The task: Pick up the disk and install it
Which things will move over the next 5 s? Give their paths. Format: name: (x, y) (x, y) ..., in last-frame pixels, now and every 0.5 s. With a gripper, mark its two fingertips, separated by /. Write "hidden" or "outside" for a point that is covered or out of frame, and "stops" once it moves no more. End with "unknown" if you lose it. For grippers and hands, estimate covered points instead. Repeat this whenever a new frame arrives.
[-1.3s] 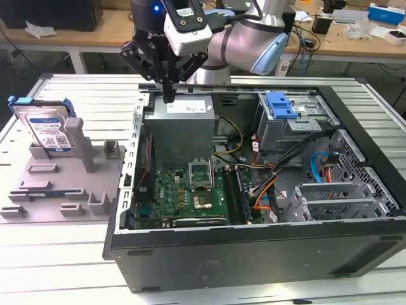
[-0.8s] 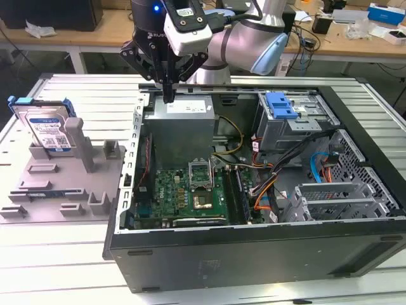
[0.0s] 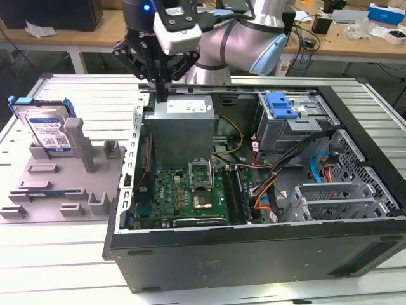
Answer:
gripper: (159, 99)/(158, 99) (148, 97)/(147, 97) (134, 95)/(133, 95) (116, 94)/(115, 94) (101, 93)/(101, 93) (86, 91)/(85, 91) (73, 89)/(73, 89) (62, 87)/(62, 87) (53, 86)/(53, 86) stops

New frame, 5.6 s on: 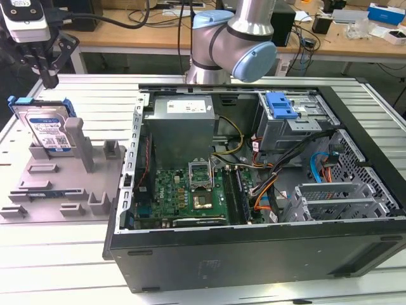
gripper: (50, 86)/(49, 86) (49, 86)/(49, 86) (49, 86)/(49, 86) (49, 87)/(48, 87) (52, 88)/(51, 88) (55, 88)/(55, 88) (57, 89)/(54, 90) (65, 89)/(46, 93) (68, 90)/(45, 95) (68, 90)/(46, 97) (67, 90)/(47, 99)

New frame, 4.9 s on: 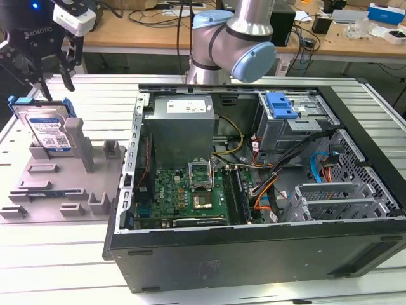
gripper: (67, 90)/(47, 98) (68, 90)/(49, 100) (69, 91)/(51, 101) (69, 91)/(53, 102) (69, 92)/(55, 103) (69, 93)/(58, 105) (69, 93)/(59, 105) (69, 94)/(59, 106) (73, 90)/(63, 101) (73, 87)/(64, 98) (70, 87)/(61, 98)

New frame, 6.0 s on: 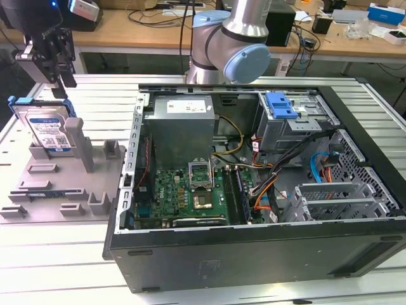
gripper: (69, 88)/(60, 98) (68, 88)/(60, 98) (68, 87)/(61, 98) (57, 88)/(49, 98) (49, 88)/(41, 98) (45, 88)/(37, 99) (40, 89)/(33, 100) (32, 91)/(25, 101) (32, 91)/(24, 101) (30, 91)/(22, 102) (28, 95)/(21, 105)

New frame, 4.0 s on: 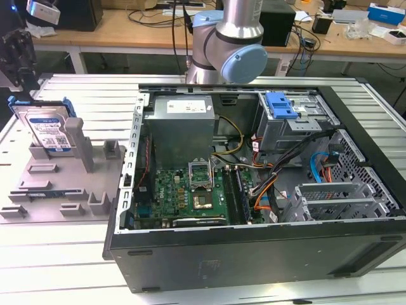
gripper: (32, 91)/(24, 101) (30, 91)/(22, 102) (28, 95)/(21, 105) (29, 97)/(22, 108) (31, 100)/(23, 111) (31, 103)/(23, 114) (32, 105)/(25, 116) (33, 108)/(26, 119) stops

